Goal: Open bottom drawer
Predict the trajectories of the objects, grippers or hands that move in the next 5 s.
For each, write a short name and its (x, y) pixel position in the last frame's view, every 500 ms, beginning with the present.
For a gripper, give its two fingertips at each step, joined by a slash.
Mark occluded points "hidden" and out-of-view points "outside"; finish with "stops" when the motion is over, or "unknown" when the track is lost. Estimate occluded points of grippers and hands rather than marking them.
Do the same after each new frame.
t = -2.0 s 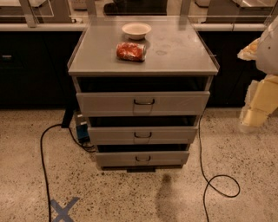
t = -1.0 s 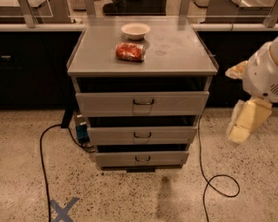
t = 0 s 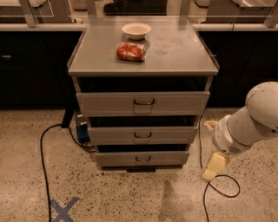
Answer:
robot gripper: (205, 124)/(204, 180) (205, 127)/(203, 183) (200, 139)/(198, 189) (194, 150)/(193, 194) (188, 158)/(189, 200) (183, 160)/(182, 200) (180, 159)/(175, 196) (178, 157)/(167, 193) (174, 157)/(163, 192) (168, 155)/(159, 189) (164, 153)/(156, 186)

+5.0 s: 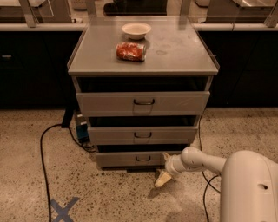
robot gripper: (164, 153)/(156, 186) (164, 153)/(156, 186) (163, 153)/(156, 185) (163, 152)/(155, 182) (163, 151)/(155, 181) (163, 150)/(155, 180) (162, 147)/(153, 178) (161, 148)/(153, 177) (160, 148)/(152, 176) (163, 151)/(156, 180) (166, 153)/(159, 183)

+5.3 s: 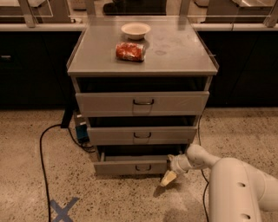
gray drawer with black handle: (142, 162) (142, 163) (142, 163) (142, 163) (142, 164) (142, 169) (142, 171) (142, 173) (142, 176) stops
robot gripper: (168, 155)/(161, 186) (167, 158)/(160, 188) (165, 158)/(158, 189) (162, 158)/(155, 189) (162, 160)/(156, 191) (164, 166)/(159, 198) (164, 171)/(158, 202) (166, 175)/(160, 207) (169, 180)/(162, 212) stops

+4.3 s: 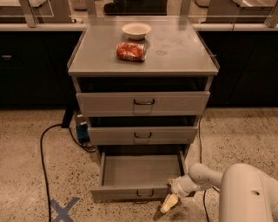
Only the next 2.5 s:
robot gripper: (169, 180)/(162, 212) (168, 180)/(161, 212) (168, 181)/(161, 213) (168, 182)/(161, 214) (168, 185)/(163, 218) (168, 186)/(164, 220)

